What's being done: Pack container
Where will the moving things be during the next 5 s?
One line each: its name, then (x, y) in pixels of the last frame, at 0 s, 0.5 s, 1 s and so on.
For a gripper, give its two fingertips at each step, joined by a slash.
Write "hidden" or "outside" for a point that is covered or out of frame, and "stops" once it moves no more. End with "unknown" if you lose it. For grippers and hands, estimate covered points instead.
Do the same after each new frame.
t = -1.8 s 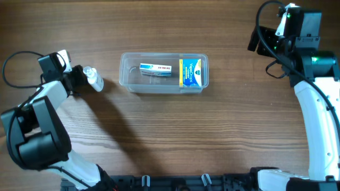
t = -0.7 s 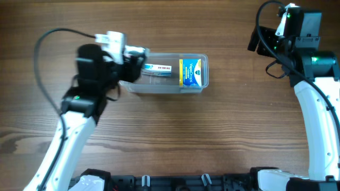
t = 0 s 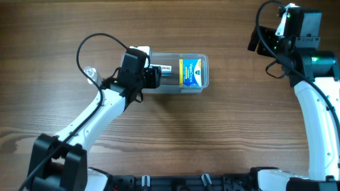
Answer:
small dark balm box with round white label: hidden hidden (168, 73) (169, 73) (170, 76) (171, 77) (171, 77) (173, 79) (173, 80) (173, 83) (173, 85)
robot's left gripper: (146, 72)/(160, 73) (158, 74)/(171, 75) (158, 72)/(172, 73) (161, 70)/(175, 72) (163, 75)/(177, 76) (161, 74)/(179, 76) (163, 74)/(176, 76) (166, 73)/(171, 74) (167, 74)/(171, 74) (170, 77)/(172, 78) (173, 73)/(174, 74)

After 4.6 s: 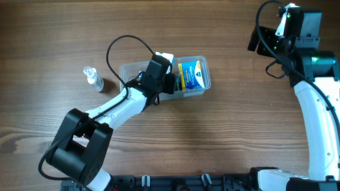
small dark balm box with round white label: (173, 83) (173, 85) (173, 87) (173, 87) (173, 87) (173, 87) (173, 87) (173, 87) (173, 89) stops
small white bottle: (94, 79) (94, 79) (94, 79) hidden hidden hidden hidden (116, 75) (137, 81) hidden hidden
robot's left gripper: (170, 77)/(172, 78) (172, 74)/(174, 74) (151, 64)/(162, 69) (82, 78)/(99, 72) (80, 79)/(101, 75) (92, 81)/(97, 80) (94, 73)/(99, 72) (106, 78)/(111, 77) (139, 87)/(143, 88) (142, 85)/(146, 86) (130, 83)/(134, 82)

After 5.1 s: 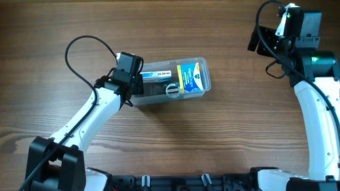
robot's left gripper: (129, 82)/(133, 82) (124, 80)/(135, 79) (117, 68)/(134, 66) (79, 99)/(112, 93) (68, 130)/(102, 124) (70, 113)/(103, 107) (69, 94)/(96, 87) (81, 98)/(106, 95) (86, 105)/(110, 100) stops

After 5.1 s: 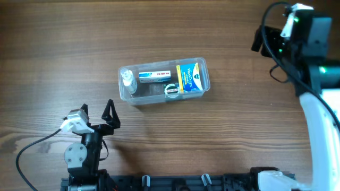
robot's right gripper: (259, 32)/(291, 39) (264, 72)/(298, 76) (248, 91)/(278, 90) (243, 98)/(271, 97) stops

